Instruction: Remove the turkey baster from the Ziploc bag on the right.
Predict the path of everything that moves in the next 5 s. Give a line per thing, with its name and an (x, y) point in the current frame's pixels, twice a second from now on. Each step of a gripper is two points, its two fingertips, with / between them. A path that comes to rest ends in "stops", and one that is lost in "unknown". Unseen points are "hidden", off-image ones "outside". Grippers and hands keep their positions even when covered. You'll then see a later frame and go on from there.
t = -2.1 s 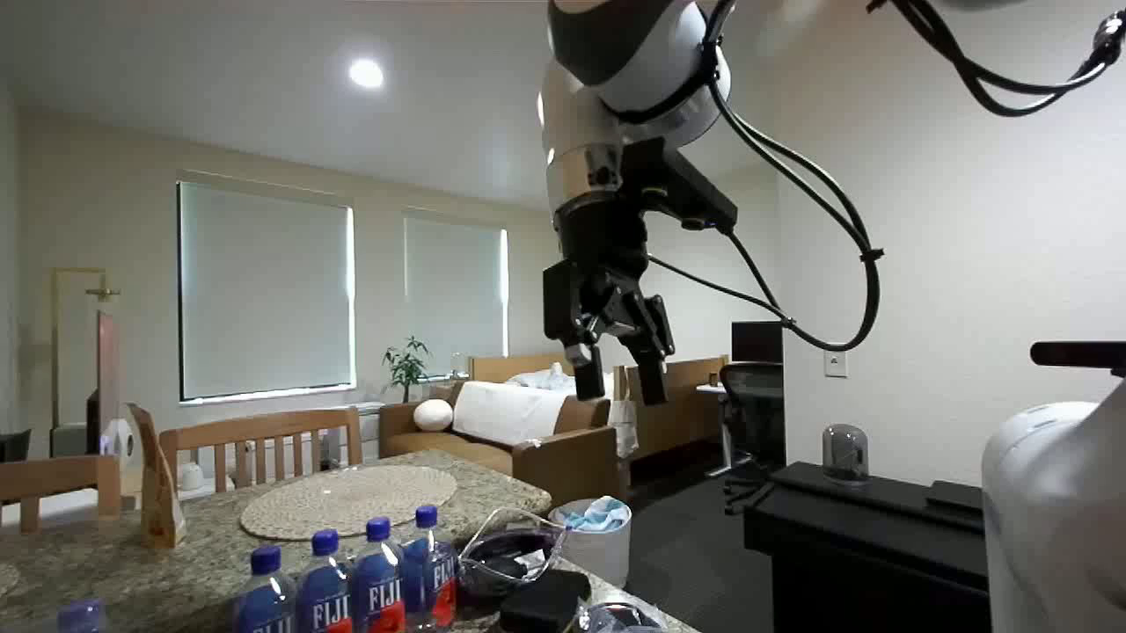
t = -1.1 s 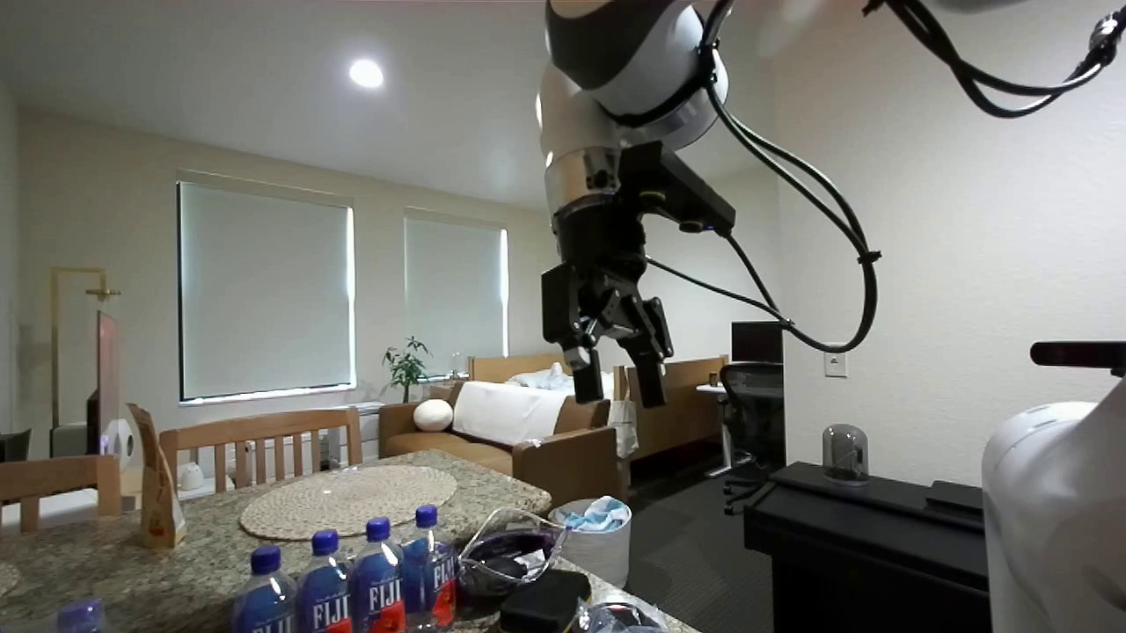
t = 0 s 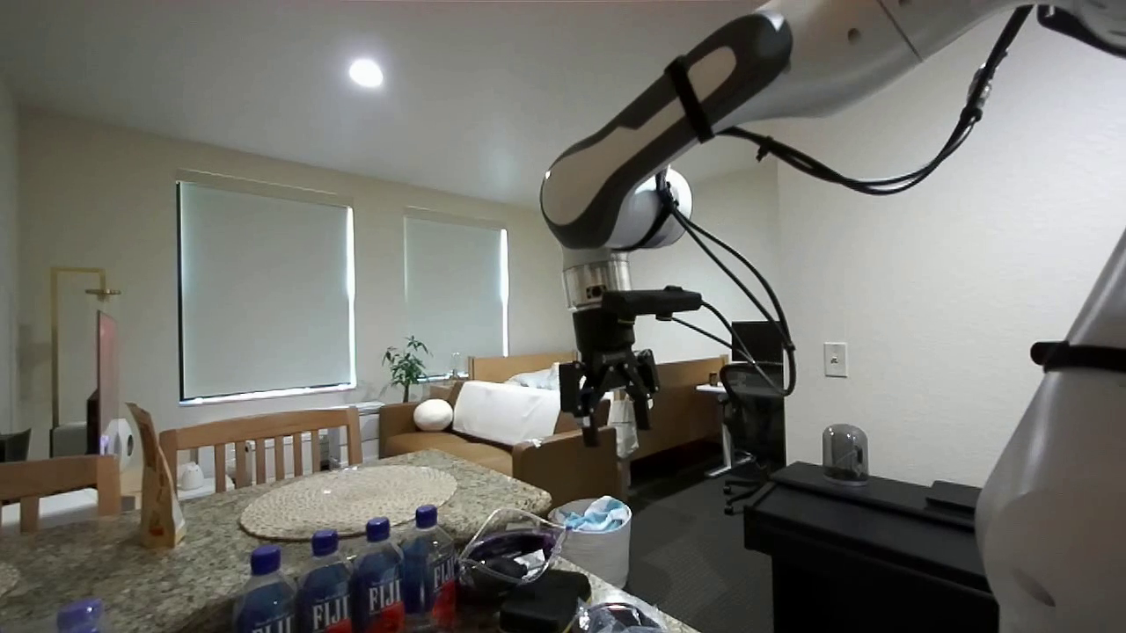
gripper: (645, 430)/(596, 447) (634, 468)/(588, 488) (620, 478)/(570, 494) (566, 576)/(498, 580) (574, 597)/(511, 573) (543, 552)/(493, 507) (558, 457)/(526, 410) (558, 403)/(537, 358) (498, 451)/(480, 411) (488, 528)/(466, 477) (487, 525)/(469, 476)

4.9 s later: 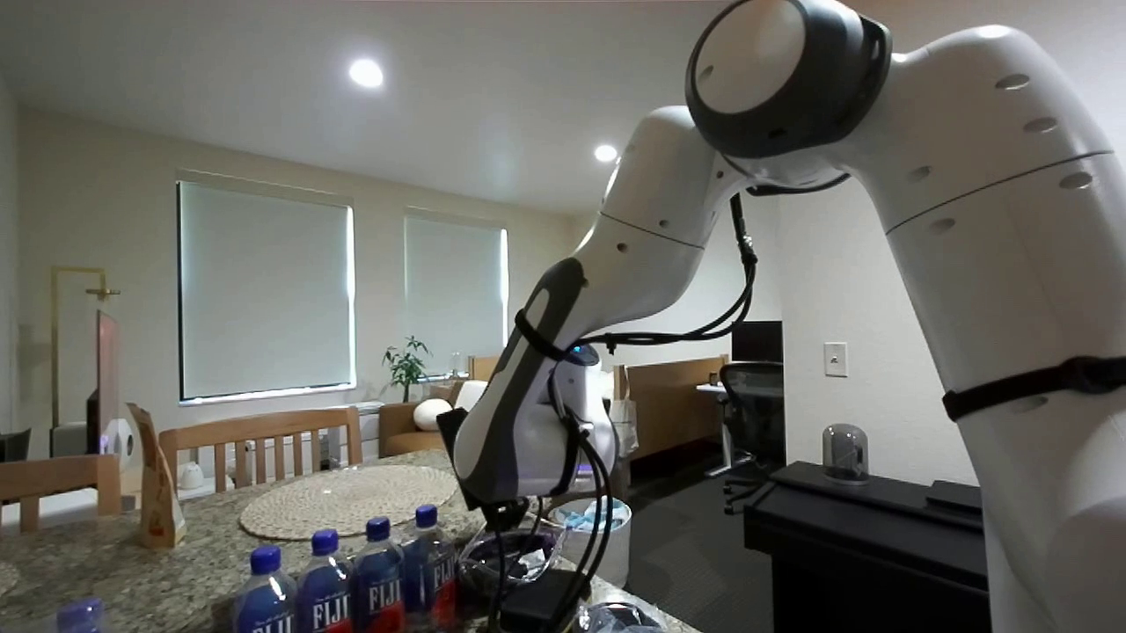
gripper: (489, 528)/(470, 479) (467, 538)/(448, 488) (458, 527)/(443, 476) (479, 527)/(466, 474) (518, 537)/(504, 486) (546, 542)/(537, 515) (550, 548)/(536, 512) (548, 560)/(527, 516) (547, 565)/(524, 521) (546, 560)/(525, 518) (533, 574)/(512, 536)

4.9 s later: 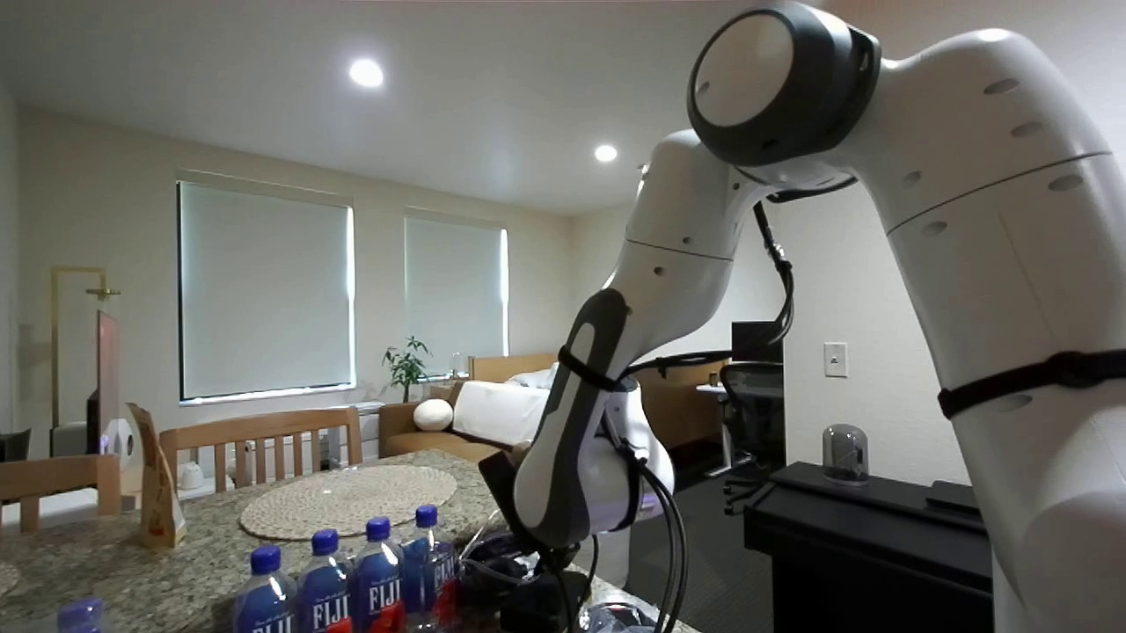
dark turkey baster: (496, 568) (492, 573) (489, 577) (487, 578) (486, 579) (484, 580) (475, 577) (467, 569) (498, 563) (512, 551) (467, 570)
clear Ziploc bag: (505, 557) (503, 562) (501, 566) (500, 567) (500, 569) (499, 571) (494, 575) (482, 578) (484, 575) (494, 575) (494, 577)
pack of Fiji water bottles: (348, 584) (348, 584) (348, 584) (348, 584) (348, 584) (347, 584) (340, 586) (315, 593) stops
gripper: (538, 571)/(516, 530) (519, 576)/(501, 543) (508, 585)/(491, 553) (511, 590)/(493, 555) (509, 587)/(499, 568) (504, 583)/(503, 580) (493, 569)/(490, 565) (479, 561)/(476, 557) (513, 555)/(511, 551) (533, 543)/(530, 539) (479, 564)/(475, 560)

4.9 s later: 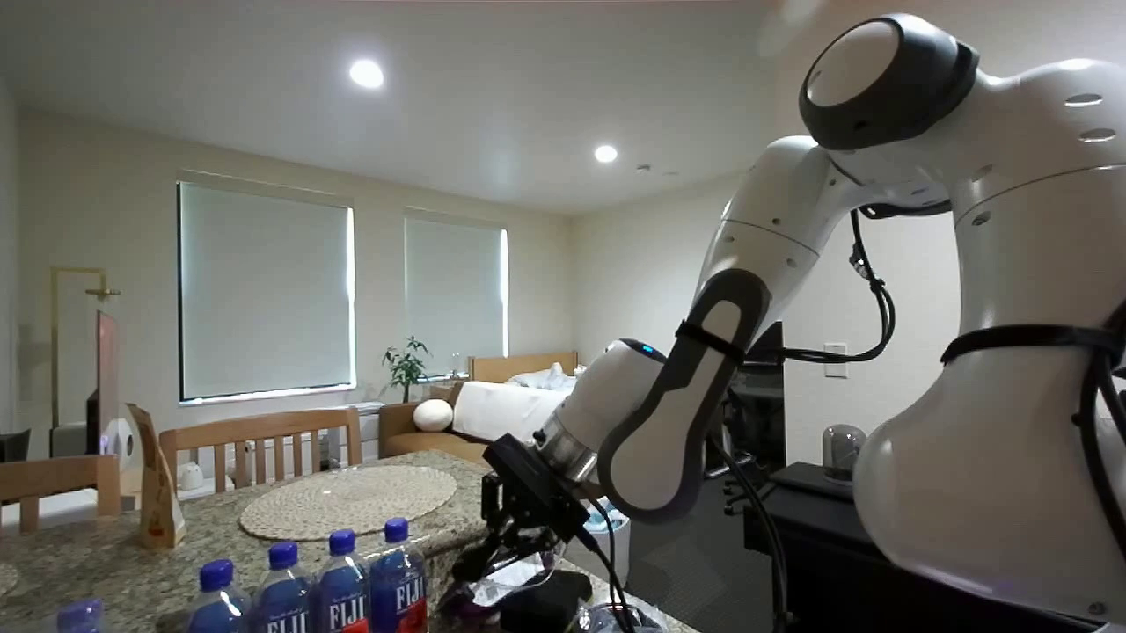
dark turkey baster: (472, 564) (439, 604) (361, 601) hidden hidden hidden hidden hidden hidden hidden hidden
gripper: (487, 556)/(483, 552) (453, 601)/(448, 597) (389, 580)/(383, 577) outside outside outside outside outside outside outside outside

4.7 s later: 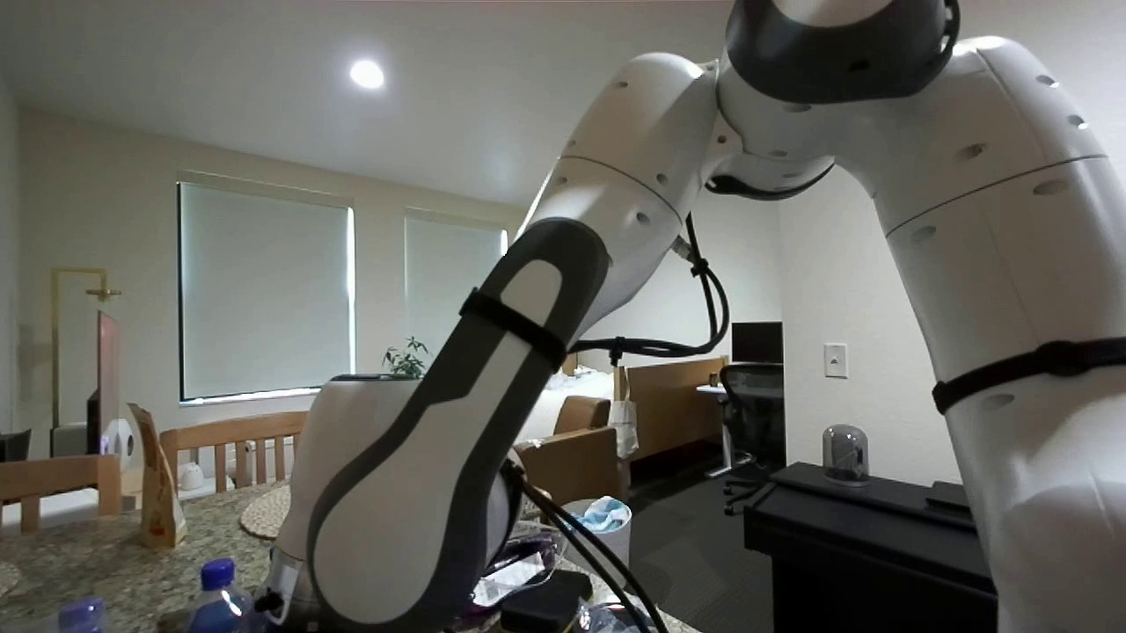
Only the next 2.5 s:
gripper: outside outside outside (517, 608)/outside (558, 543)/(482, 603) (555, 537)/(489, 586)

